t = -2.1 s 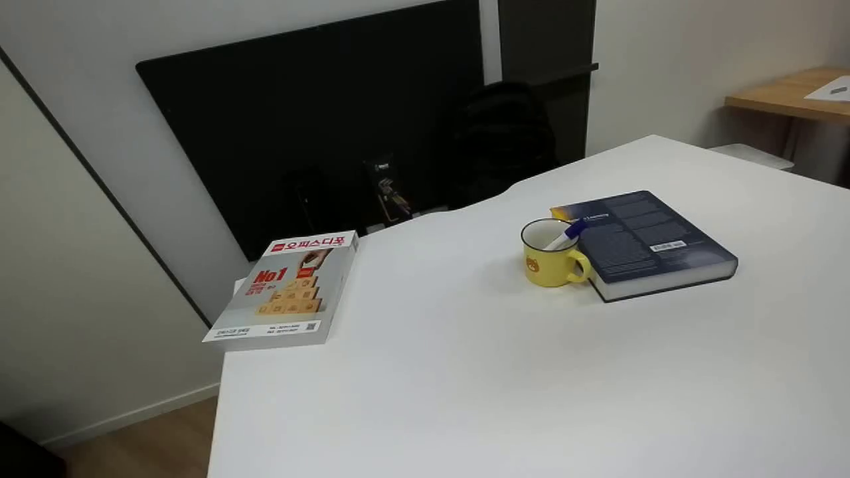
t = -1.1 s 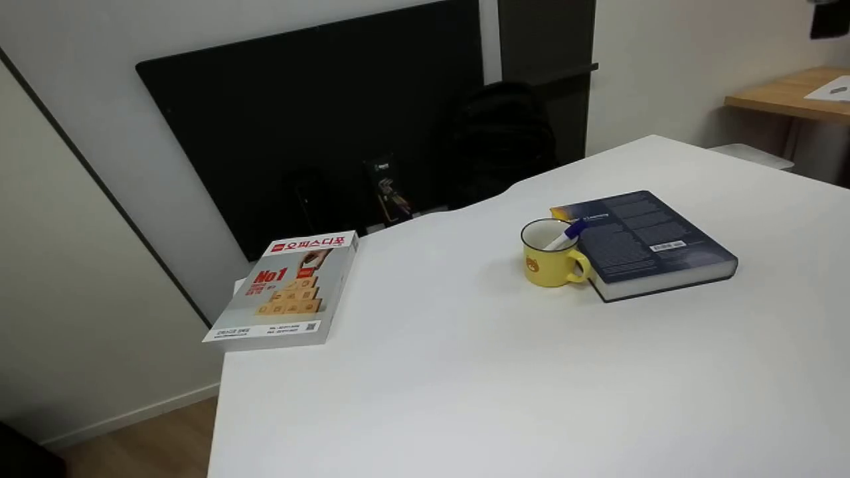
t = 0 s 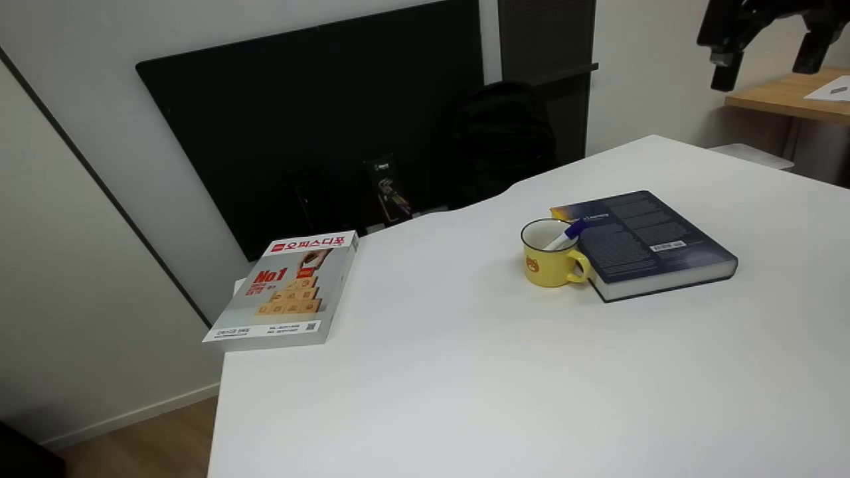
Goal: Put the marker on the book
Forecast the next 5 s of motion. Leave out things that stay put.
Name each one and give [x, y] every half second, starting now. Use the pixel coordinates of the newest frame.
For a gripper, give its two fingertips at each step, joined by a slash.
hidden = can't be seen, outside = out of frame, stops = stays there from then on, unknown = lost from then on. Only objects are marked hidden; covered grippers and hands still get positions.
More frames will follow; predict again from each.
gripper: [801, 70]/[724, 87] [774, 102]/[704, 117] [690, 142]/[632, 150] [628, 173]/[576, 168] [613, 196]/[561, 183] [616, 208]/[565, 191] [619, 216]/[568, 200] [620, 223]/[569, 207] [611, 227]/[562, 214] [608, 230]/[559, 217] [592, 231]/[566, 225]

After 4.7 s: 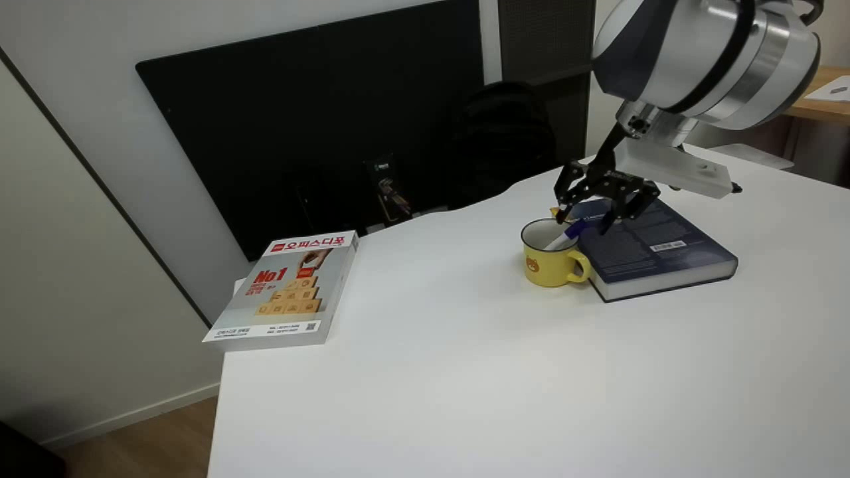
white marker with blue cap: [559, 242] [555, 237] [550, 232] [527, 227] [516, 215] [536, 185] [561, 158] [585, 166] [606, 177] [621, 199] [634, 226]
yellow mug: [552, 254] [552, 254] [552, 254] [536, 254] [527, 254] stops
gripper: [601, 231]/[562, 221] [582, 229]/[569, 227] [563, 221]/[554, 220] [541, 214]/[532, 214] [528, 195]/[518, 196] [545, 160]/[535, 162] [566, 130]/[557, 133] [588, 140]/[579, 143] [618, 162]/[609, 166] [636, 177]/[626, 180] [656, 183]/[631, 191]

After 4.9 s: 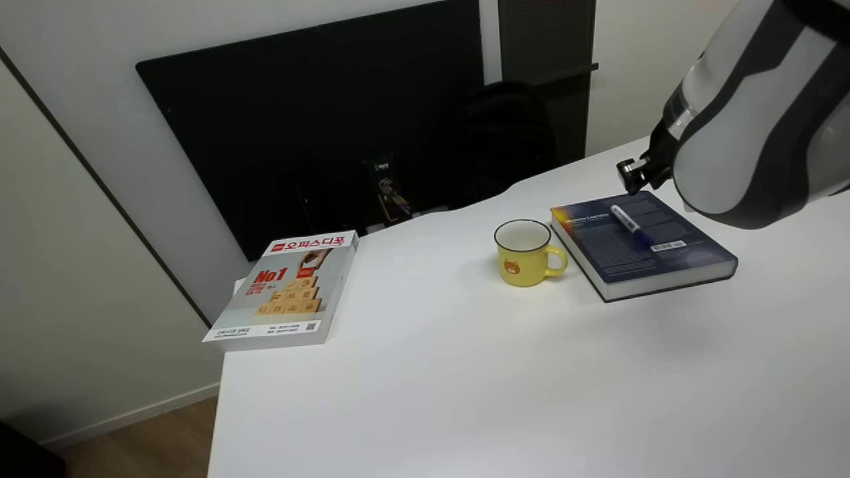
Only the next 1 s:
white marker with blue cap: [632, 226] [649, 224] [656, 223]
gripper: [652, 183]/[631, 190] [694, 204]/[645, 220] [706, 213]/[647, 233]

